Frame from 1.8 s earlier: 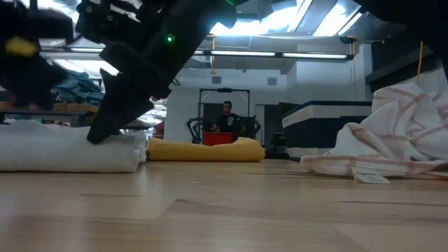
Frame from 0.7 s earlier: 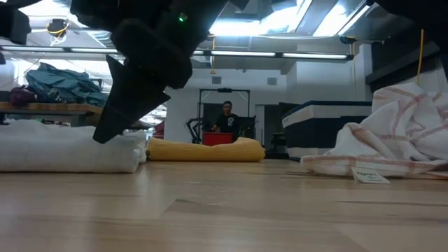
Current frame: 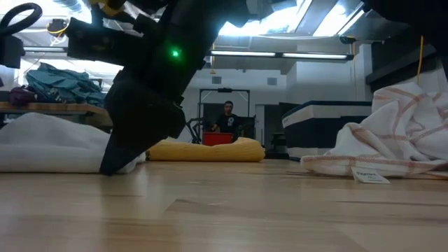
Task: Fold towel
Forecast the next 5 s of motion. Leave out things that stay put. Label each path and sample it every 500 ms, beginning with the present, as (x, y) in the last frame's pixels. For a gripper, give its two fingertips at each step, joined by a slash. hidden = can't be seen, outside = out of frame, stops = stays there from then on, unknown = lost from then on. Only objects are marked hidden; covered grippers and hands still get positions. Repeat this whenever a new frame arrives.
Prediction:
white towel: (65, 145) (66, 123) (66, 101) (62, 88) (52, 91) (42, 93) (42, 96) (48, 105) (48, 116) (43, 126) (38, 137)
flat white and teal case: hidden hidden hidden (49, 191) (44, 195) (40, 200) (42, 203) (55, 204) stops
robot's right gripper: (108, 177)/(114, 163) (113, 173)/(113, 171) (146, 90)/(146, 90) outside (87, 7)/(91, 10) outside outside (86, 51)/(89, 54) (87, 65)/(91, 68) (85, 65)/(103, 75) (20, 38)/(49, 59)

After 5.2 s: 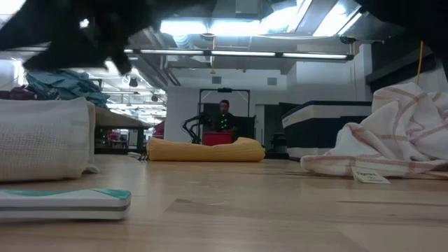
white towel: (36, 139) (46, 148) (66, 145) (72, 144) (74, 145) (74, 145) (74, 145) (74, 145) (74, 145) (74, 145) (101, 145)
flat white and teal case: (55, 204) (55, 204) (55, 204) (56, 202) (56, 188) (18, 179) hidden hidden hidden hidden hidden
robot's left gripper: outside outside outside outside outside outside (7, 127)/(6, 128) (5, 176)/(0, 178) outside outside (9, 72)/(7, 68)
robot's right gripper: outside/(21, 65) (11, 142)/(41, 145) (88, 161)/(106, 166) (98, 152)/(115, 160) (111, 125)/(126, 134) (138, 128)/(149, 135) (127, 117)/(140, 125) (128, 118)/(141, 125) (133, 119)/(144, 128) (119, 101)/(133, 110) (143, 150)/(157, 153)

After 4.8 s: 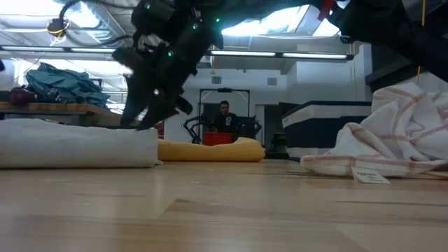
white towel: (74, 145) (142, 146) (139, 148) stops
robot's left gripper: outside (14, 79)/(13, 78) (28, 103)/(32, 102) (57, 126)/(62, 125) (57, 100)/(59, 100) (58, 87)/(58, 87) (58, 84)/(58, 83) (61, 113)/(62, 113) (54, 133)/(55, 133) (54, 140)/(55, 139) (67, 145)/(86, 136)
robot's right gripper: (121, 126)/(136, 133) (197, 162)/(206, 160) (188, 128)/(196, 129) (226, 127)/(229, 127) (244, 118)/(244, 117) (257, 14)/(258, 23) (309, 39)/(317, 43) (251, 106)/(264, 120) (248, 148)/(263, 163) (236, 135)/(250, 152) (232, 137)/(246, 153)

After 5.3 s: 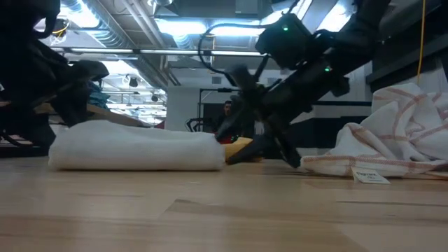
white towel: (137, 148) (105, 146) (98, 142) (134, 125) (161, 114) (178, 107) (193, 107) (197, 126) (193, 130) (190, 133) (187, 135)
robot's left gripper: (63, 155)/(86, 144) (58, 167)/(81, 156) (85, 154)/(87, 153) (131, 120)/(131, 119) (167, 106)/(167, 106) (184, 96)/(184, 96) (186, 102)/(187, 102) (180, 130)/(181, 130) (167, 140)/(175, 136) (172, 101)/(177, 97) (174, 98)/(177, 95)
robot's right gripper: (212, 145)/(227, 164) (162, 148)/(180, 166) (161, 154)/(162, 156) (163, 111)/(164, 113) (184, 102)/(185, 104) (194, 98)/(195, 99) (206, 104)/(207, 105) (224, 137)/(226, 137) (219, 144)/(229, 149) (228, 132)/(239, 134) (205, 103)/(216, 107)

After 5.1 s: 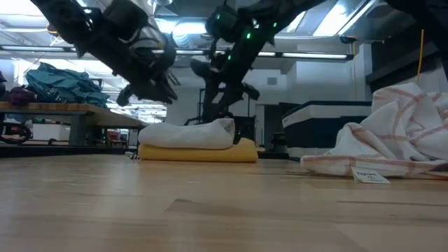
robot's left gripper: (174, 104)/(177, 102) (166, 145)/(169, 144) (181, 95)/(181, 95) (172, 28)/(172, 28) (159, 36)/(159, 36) (156, 68)/(156, 67) (155, 73)/(155, 72) stops
robot's right gripper: (203, 109)/(214, 113) (206, 142)/(217, 144) (207, 109)/(217, 112) (252, 48)/(255, 54) (348, 31)/(338, 41) outside/(424, 48) outside/(445, 110) outside outside outside/(447, 147) outside/(430, 146)

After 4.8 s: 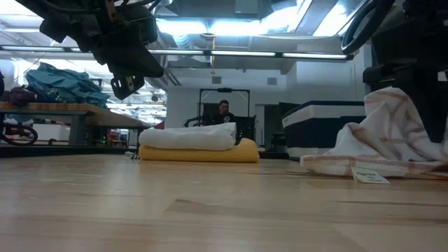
white towel with orange checks: (392, 139) (393, 140) (387, 138) (366, 118) (342, 96) (331, 98) (321, 101) (315, 100) (309, 94) (295, 83) (285, 82)
orange-handled scissors: (440, 175) (440, 175) (440, 175) hidden (326, 181) stops
robot's left gripper: (157, 74)/(157, 73) (158, 74)/(158, 74) (159, 75)/(159, 74) (164, 65)/(164, 65) outside outside outside (263, 7)/outside (269, 9)/outside outside outside
robot's right gripper: outside/(442, 146) outside/(438, 157) (447, 150)/(444, 149) (344, 31)/(344, 31) outside outside outside outside outside outside outside

